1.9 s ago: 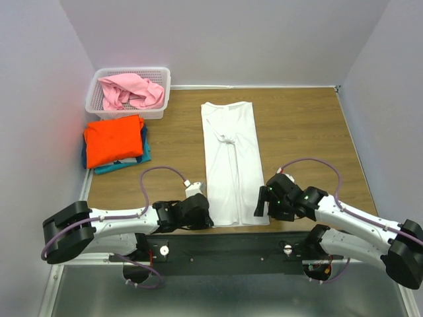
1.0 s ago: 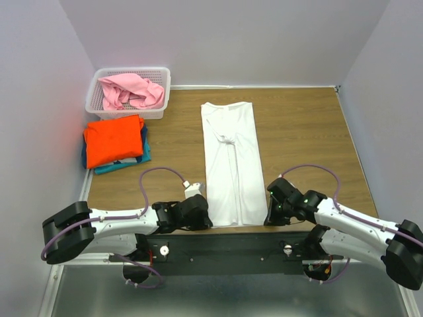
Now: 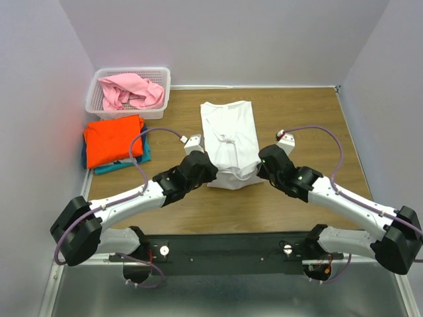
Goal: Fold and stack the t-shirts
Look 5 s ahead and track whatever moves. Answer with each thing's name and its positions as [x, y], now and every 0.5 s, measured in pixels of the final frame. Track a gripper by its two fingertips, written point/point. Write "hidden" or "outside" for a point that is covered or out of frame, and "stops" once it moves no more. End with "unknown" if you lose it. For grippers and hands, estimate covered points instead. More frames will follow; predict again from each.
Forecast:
white t-shirt: [231, 146] [231, 142] [231, 140] [231, 139] [231, 138] stops
robot's left gripper: [216, 168]/[216, 168] [214, 150]/[214, 150] [213, 143]/[213, 143] [209, 143]/[209, 143] [209, 142]/[210, 141] [201, 140]/[219, 137] [189, 156]/[208, 153] [180, 175]/[197, 171] [178, 176]/[196, 172] [178, 177]/[195, 172] [186, 173]/[204, 169]
robot's right gripper: [260, 165]/[260, 165] [259, 145]/[259, 145] [255, 139]/[255, 139] [255, 139]/[255, 139] [254, 138]/[255, 138] [246, 129]/[264, 136] [228, 143]/[243, 147] [208, 152]/[220, 152] [203, 144]/[215, 144] [207, 139]/[218, 139] [225, 128]/[241, 129]

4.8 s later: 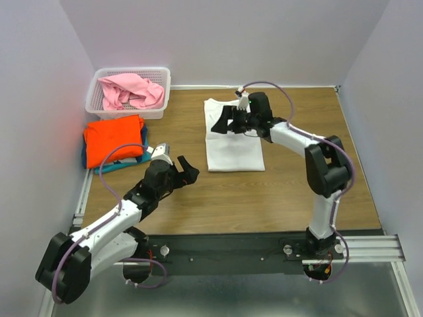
white t-shirt: [233, 136] [233, 136] [233, 136] [233, 136] [233, 136] [232, 137] [232, 137] [232, 137] [230, 143] [229, 149] [229, 152]
robot's left gripper: [181, 175]/[198, 171] [197, 164]/[214, 161] [206, 171]/[216, 170] [207, 170]/[214, 169] [210, 169]/[212, 168] [210, 171]/[210, 171] [210, 171]/[210, 171] [210, 171]/[210, 171] [206, 173]/[206, 173] [206, 192]/[206, 192] [202, 175]/[202, 175]
robot's right gripper: [212, 131]/[225, 130] [251, 143]/[268, 149] [259, 142]/[277, 150] [259, 142]/[277, 150] [259, 143]/[277, 150] [260, 155]/[278, 163] [259, 169]/[269, 174] [259, 170]/[263, 171] [259, 175]/[259, 175] [260, 192]/[260, 192] [263, 165]/[263, 165]

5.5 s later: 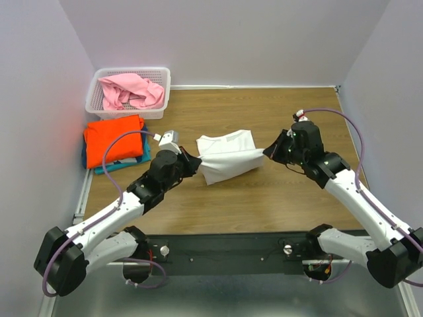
white t-shirt: [229, 156] [230, 153] [231, 147] [230, 144] [228, 141] [225, 139] [225, 138] [225, 138] [225, 138] [224, 140] [221, 158]
robot's left gripper: [200, 159]/[200, 159] [201, 148]/[201, 148] [202, 135]/[202, 135] [201, 130]/[201, 130] [198, 123]/[198, 123] [195, 123]/[196, 123] [187, 123]/[203, 118] [199, 121]/[215, 119] [201, 123]/[216, 120] [198, 128]/[213, 125] [195, 145]/[210, 142]
robot's right gripper: [265, 151]/[265, 151] [262, 140]/[262, 140] [260, 126]/[260, 126] [256, 121]/[256, 121] [251, 120]/[251, 120] [248, 119]/[249, 119] [242, 115]/[258, 122] [236, 114]/[250, 120] [231, 114]/[243, 121] [231, 120]/[243, 127] [233, 141]/[246, 149]

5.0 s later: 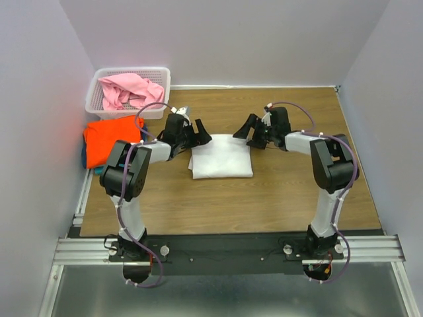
white t-shirt: [221, 157] [222, 174] [223, 177] [223, 177] [223, 177] [224, 176] [223, 173] [216, 165] [192, 152] [160, 141] [141, 133]
robot's left gripper: [195, 141]/[210, 138] [194, 162]/[210, 159] [184, 155]/[202, 151] [181, 181]/[198, 175] [190, 185]/[205, 180] [197, 183]/[207, 179] [205, 176]/[205, 176] [195, 165]/[195, 165] [173, 146]/[173, 146] [144, 130]/[144, 130] [126, 118]/[126, 118]
robot's right gripper: [233, 138]/[246, 145] [237, 157]/[251, 163] [249, 137]/[264, 143] [278, 142]/[292, 155] [277, 144]/[292, 157] [278, 144]/[293, 156] [279, 144]/[294, 156] [282, 143]/[297, 156] [288, 142]/[303, 155] [295, 141]/[311, 154] [302, 140]/[318, 154]

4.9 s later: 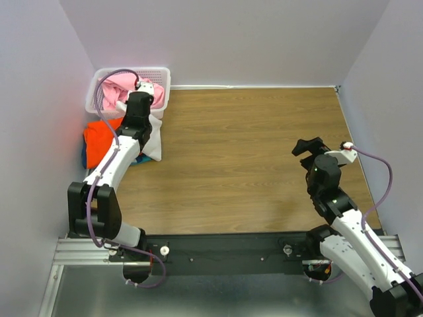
white t-shirt: [142, 133] [136, 132] [134, 128] [129, 126] [122, 126] [116, 128] [114, 132] [110, 137] stops
robot's left gripper: [131, 117]/[131, 117] [125, 116]/[125, 116] [123, 102]/[123, 102] [113, 110]/[113, 110] [100, 113]/[100, 113] [89, 117]/[89, 117] [88, 123]/[88, 123] [67, 127]/[90, 122] [59, 102]/[84, 94] [128, 109]/[153, 103] [164, 141]/[185, 136]
robot's right gripper: [301, 140]/[317, 154] [302, 140]/[318, 155] [301, 141]/[318, 156] [302, 141]/[319, 156] [303, 141]/[320, 155] [303, 141]/[320, 156] [302, 142]/[320, 157] [304, 141]/[322, 156] [304, 142]/[321, 156] [294, 142]/[312, 154] [287, 145]/[305, 155]

